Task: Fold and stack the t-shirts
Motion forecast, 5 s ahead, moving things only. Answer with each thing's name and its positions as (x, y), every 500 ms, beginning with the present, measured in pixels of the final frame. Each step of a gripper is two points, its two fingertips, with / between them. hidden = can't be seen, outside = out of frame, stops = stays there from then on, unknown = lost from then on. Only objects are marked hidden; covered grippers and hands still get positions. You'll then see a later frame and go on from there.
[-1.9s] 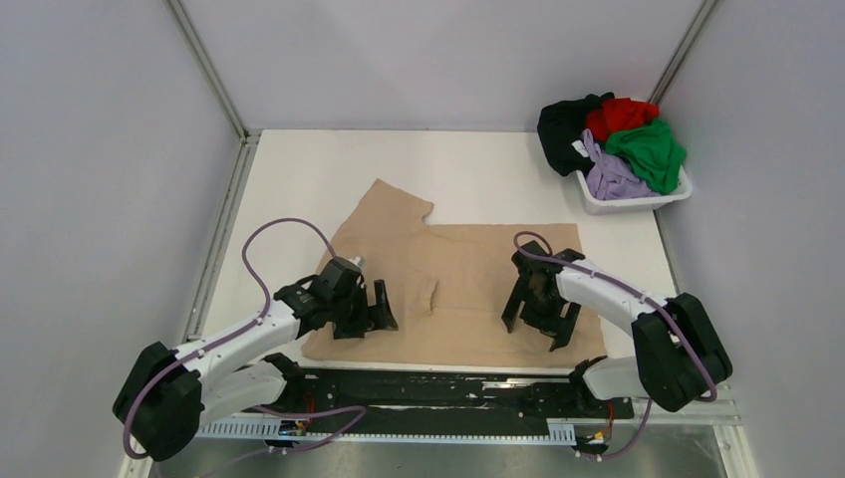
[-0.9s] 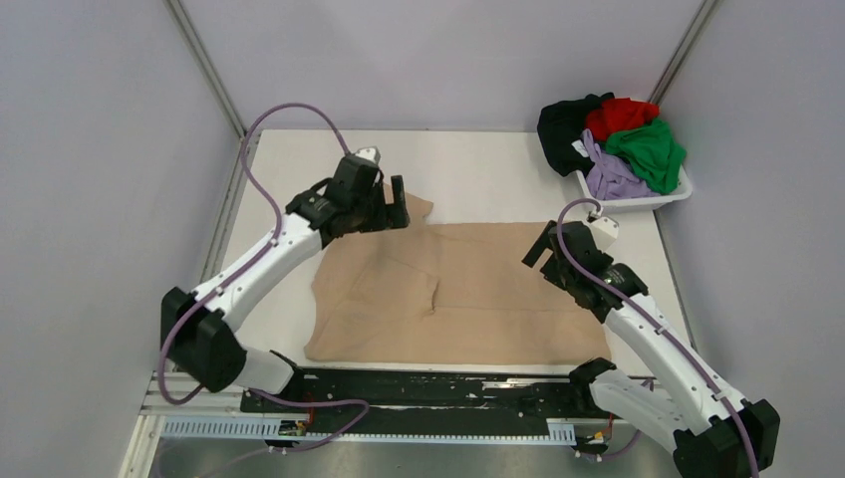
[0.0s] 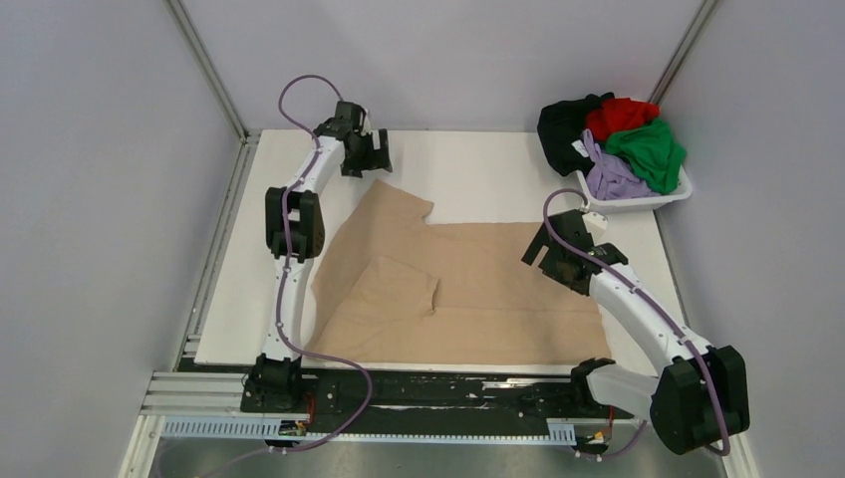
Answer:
tan t-shirt: (445, 285) (445, 285) (445, 285) (445, 285) (446, 287) (448, 288) (449, 289) (449, 289) (452, 292) (455, 299) (456, 309)
robot's left gripper: (365, 177)/(392, 171) (372, 178)/(398, 175) (379, 183)/(390, 184) (384, 186)/(384, 186) (384, 203)/(384, 203) (388, 203)/(388, 203) (387, 199)/(387, 199) (381, 200)/(381, 200) (376, 208)/(376, 208) (357, 224)/(357, 224) (343, 261)/(343, 261)
robot's right gripper: (532, 260)/(568, 279) (531, 259)/(567, 279) (536, 258)/(573, 277) (544, 255)/(581, 275) (552, 239)/(586, 261) (547, 213)/(575, 229) (555, 220)/(575, 231) (567, 229)/(571, 231) (570, 233)/(571, 233) (573, 245)/(574, 245) (574, 262)/(575, 262)

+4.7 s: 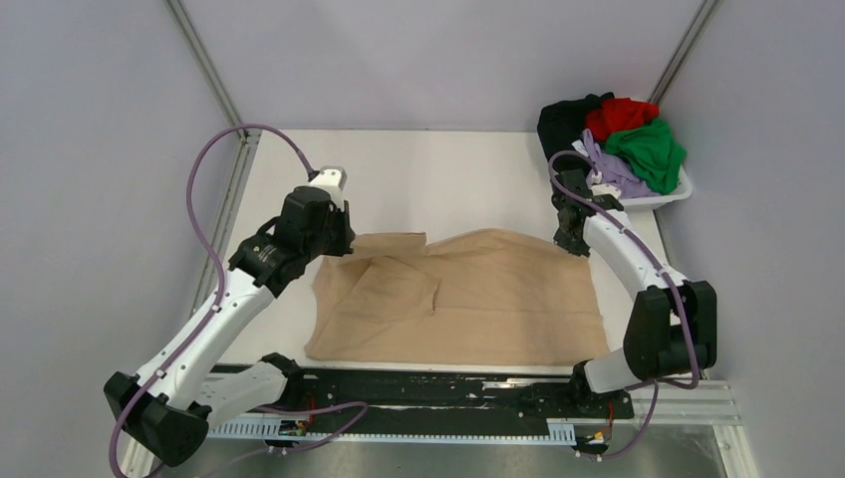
tan t-shirt: (456, 301) (457, 313) (457, 315) (457, 316) (457, 316) (457, 316) (457, 314) (477, 274) (475, 255) (453, 249) (438, 245)
robot's left gripper: (353, 234)/(353, 234) (339, 271)/(339, 271) (335, 285)/(335, 285) (333, 293)/(333, 293) (338, 316)/(342, 316) (331, 316)/(368, 313) (378, 307)/(410, 293) (411, 221)/(429, 196) (445, 165)/(457, 142) (454, 156)/(465, 138) (449, 158)/(464, 143)
robot's right gripper: (574, 250)/(575, 251) (573, 272)/(574, 273) (573, 288)/(575, 289) (583, 293)/(586, 294) (575, 300)/(586, 307) (565, 268)/(601, 294) (519, 266)/(552, 287) (510, 279)/(542, 298) (451, 306)/(482, 313) (401, 310)/(431, 310) (384, 297)/(412, 294)

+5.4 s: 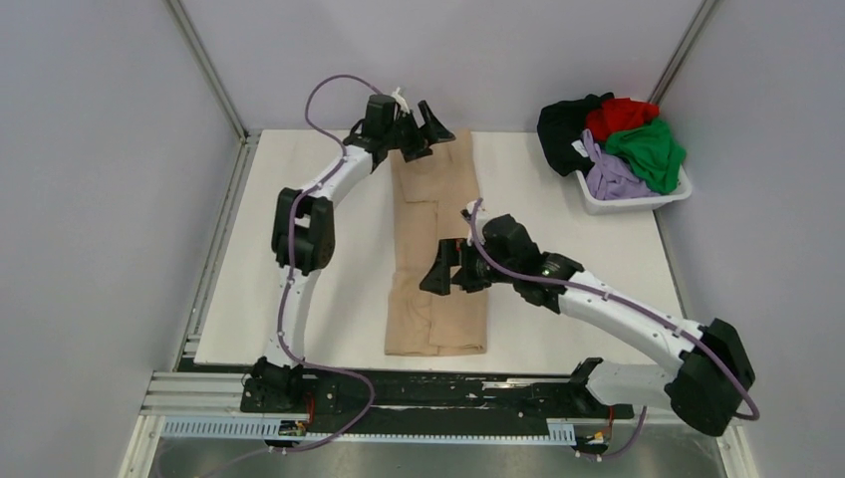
tan t-shirt: (437, 244) (437, 244) (437, 244) (438, 245) (438, 247) (437, 254) (436, 246) (437, 231) (437, 218) stops
robot's left gripper: (435, 152)/(456, 138) (382, 269)/(415, 266) (375, 343)/(404, 341) (379, 353)/(399, 350) (395, 356)/(400, 355) (399, 366)/(399, 366) (398, 342)/(398, 342) (396, 287)/(396, 287) (395, 249)/(395, 249) (398, 234)/(398, 234) (397, 225)/(404, 223)
robot's right gripper: (421, 284)/(451, 280) (471, 321)/(500, 328) (468, 331)/(490, 337) (476, 346)/(492, 350) (480, 351)/(482, 352) (476, 360)/(477, 360) (469, 340)/(470, 340) (470, 297)/(471, 297) (473, 251)/(474, 252) (473, 237)/(474, 237) (472, 229)/(475, 231)

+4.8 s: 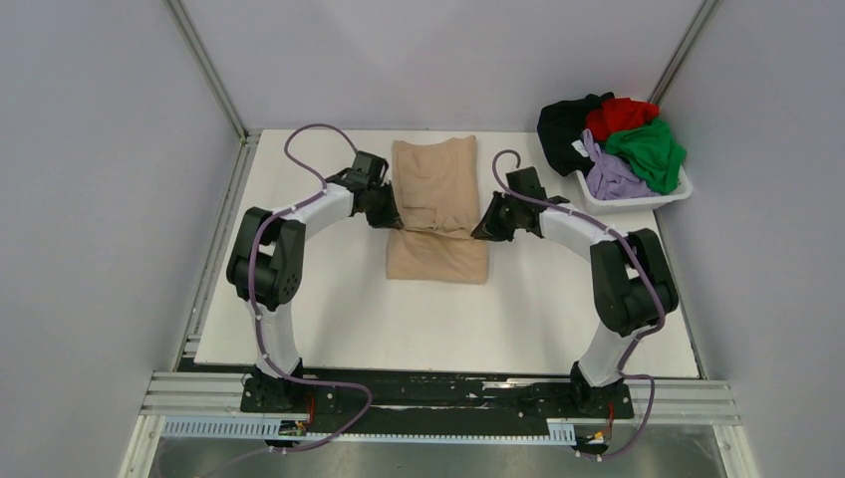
tan t-shirt: (437, 211) (437, 211) (437, 211) (437, 211) (438, 211) (438, 210) (427, 220) (415, 229) (411, 227) (407, 224) (405, 217)
robot's left gripper: (400, 225)/(401, 225) (383, 215)/(413, 206) (368, 251)/(398, 242) (375, 276)/(399, 268) (391, 276)/(401, 272) (398, 274)/(398, 274) (386, 304)/(386, 304) (368, 275)/(368, 275) (361, 242)/(361, 242) (356, 212)/(356, 212) (361, 190)/(361, 190)
robot's right gripper: (474, 234)/(475, 234) (460, 202)/(482, 215) (472, 243)/(500, 258) (471, 240)/(498, 252) (476, 275)/(493, 282) (478, 277)/(478, 277) (473, 299)/(474, 299) (457, 245)/(458, 246) (455, 224)/(455, 224) (451, 205)/(452, 205) (453, 186)/(453, 187)

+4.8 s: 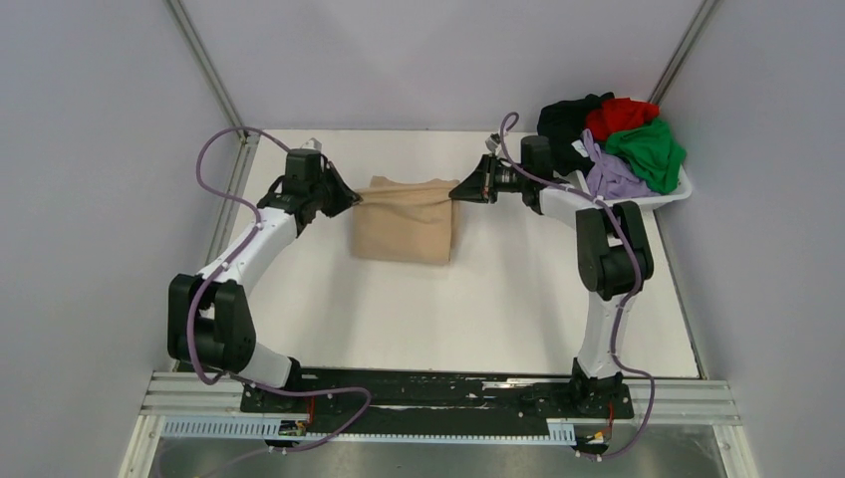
tan t-shirt: (405, 221) (405, 212) (405, 209) (405, 209) (407, 209) (408, 226) (399, 227) (381, 217) (364, 206) (323, 185) (289, 177)
robot's left gripper: (358, 198)/(358, 198) (365, 179)/(365, 179) (351, 175)/(374, 157) (369, 173)/(392, 156) (372, 188)/(393, 170) (353, 221)/(378, 202) (337, 234)/(365, 218) (363, 237)/(366, 236) (332, 200)/(332, 200) (278, 180)/(278, 180) (245, 174)/(256, 172)
robot's right gripper: (452, 192)/(452, 193) (454, 177)/(454, 177) (458, 161)/(466, 171) (425, 173)/(439, 181) (434, 183)/(448, 197) (418, 193)/(435, 206) (440, 184)/(463, 192) (493, 226)/(525, 236) (519, 220)/(556, 232) (526, 220)/(563, 233) (536, 210)/(570, 228)

